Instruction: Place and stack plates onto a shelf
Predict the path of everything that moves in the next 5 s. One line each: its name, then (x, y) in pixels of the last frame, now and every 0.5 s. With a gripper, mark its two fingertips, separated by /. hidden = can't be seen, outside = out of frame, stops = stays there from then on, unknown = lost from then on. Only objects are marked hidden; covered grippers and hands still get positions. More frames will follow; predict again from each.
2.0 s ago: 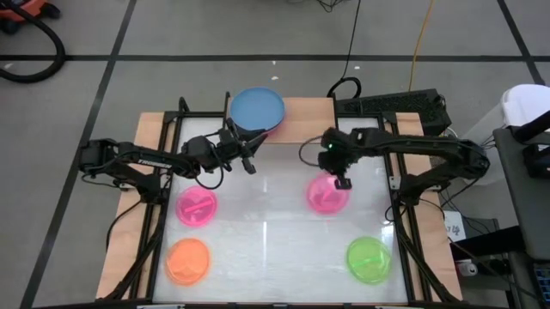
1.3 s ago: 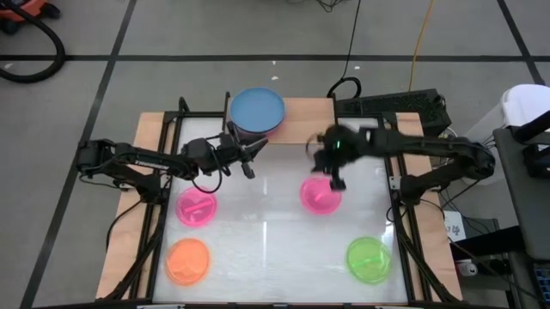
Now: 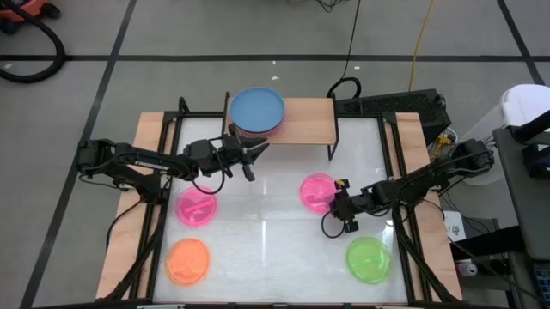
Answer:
pink translucent plate: (320, 193) (324, 189) (318, 155) (312, 122) (311, 116) stops
robot's left gripper: (267, 139)/(269, 144) (267, 139)/(269, 144) (267, 139)/(269, 144) (267, 139)/(269, 144) (267, 139)/(269, 144) (267, 139)/(269, 144) (268, 145)/(270, 150) (247, 159)/(250, 164) (229, 193)/(232, 196) (214, 210)/(218, 212) (211, 209)/(214, 211)
robot's right gripper: (332, 210)/(331, 203) (327, 207)/(327, 207) (306, 170)/(306, 170) (309, 134)/(309, 134) (307, 132)/(307, 132) (302, 139)/(304, 133) (308, 159)/(309, 152) (309, 171)/(310, 165) (310, 172)/(311, 165) stops

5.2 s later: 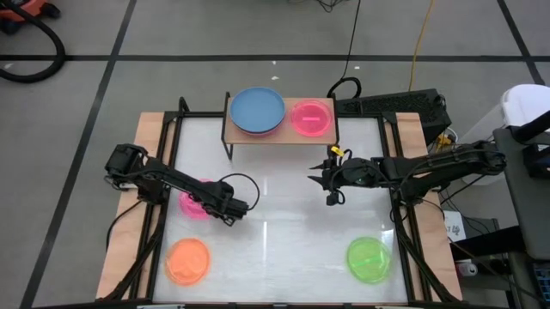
pink translucent plate: (199, 199) (262, 168) (295, 116) (315, 103) (320, 110) (310, 118) stops
robot's left gripper: (214, 207)/(214, 208) (265, 185)/(265, 185) (298, 129)/(298, 129) (305, 123)/(305, 123) (310, 123)/(310, 126) (302, 117)/(303, 122) (268, 155)/(270, 160) (256, 169)/(258, 174) (256, 166)/(258, 171) stops
robot's right gripper: (308, 175)/(309, 169) (320, 166)/(321, 160) (350, 151)/(353, 144) (356, 150)/(359, 143) (354, 150)/(357, 143) (354, 150)/(357, 143) (351, 153)/(354, 146) (341, 169)/(342, 162) (353, 228)/(351, 223) (360, 237)/(359, 234) (360, 242)/(358, 238)

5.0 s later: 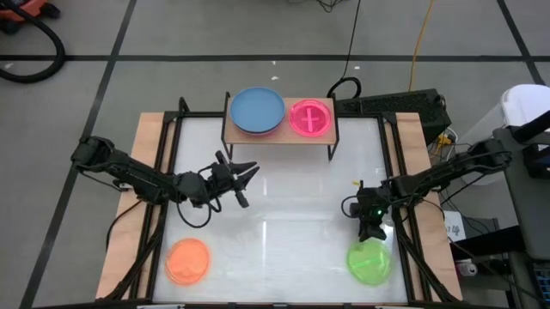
green translucent plate: (370, 261) (364, 263) (351, 238) (330, 175) (308, 112) (308, 115) stops
robot's left gripper: (257, 163)/(259, 168) (258, 165)/(260, 170) (258, 163)/(260, 168) (257, 162)/(260, 166) (258, 161)/(260, 165) (258, 163)/(261, 167) (259, 164)/(261, 169) (257, 178)/(259, 182) (242, 215)/(244, 219) (206, 230)/(207, 235) (198, 240)/(197, 245)
robot's right gripper: (360, 242)/(358, 238) (359, 242)/(358, 239) (339, 227)/(339, 227) (321, 132)/(321, 132) (317, 94)/(317, 94) (320, 99)/(320, 99) (324, 92)/(327, 87) (323, 132)/(323, 124) (324, 170)/(324, 162) stops

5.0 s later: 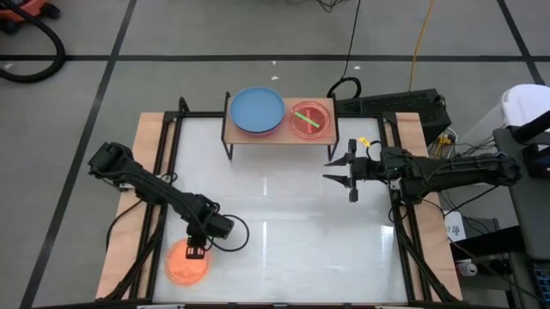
orange translucent plate: (187, 261) (187, 261) (196, 261) (228, 242) (285, 171) (303, 135) (313, 116) (311, 122) stops
robot's left gripper: (198, 240)/(197, 245) (200, 239)/(199, 243) (201, 242)/(201, 242) (222, 230)/(222, 230) (274, 141)/(274, 141) (295, 102)/(295, 102) (299, 104)/(299, 104) (294, 104)/(296, 106) (306, 87)/(309, 91) (293, 110)/(295, 118) (246, 149)/(249, 156)
robot's right gripper: (324, 174)/(324, 166) (324, 175)/(324, 166) (324, 175)/(324, 166) (324, 175)/(324, 166) (340, 168)/(340, 159) (347, 166)/(348, 157) (346, 167)/(347, 158) stops

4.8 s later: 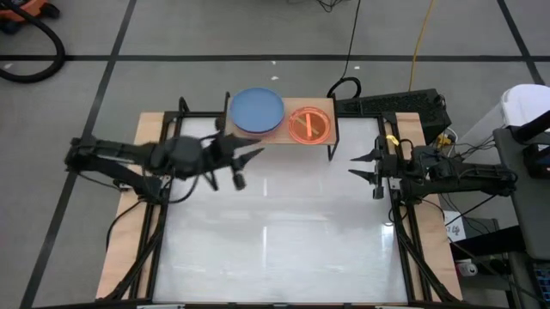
robot's left gripper: (263, 138)/(265, 145) (225, 154)/(227, 160) (220, 157)/(221, 163) stops
robot's right gripper: (349, 169)/(349, 161) (354, 168)/(354, 160) (358, 168)/(358, 159) (341, 182)/(341, 174) stops

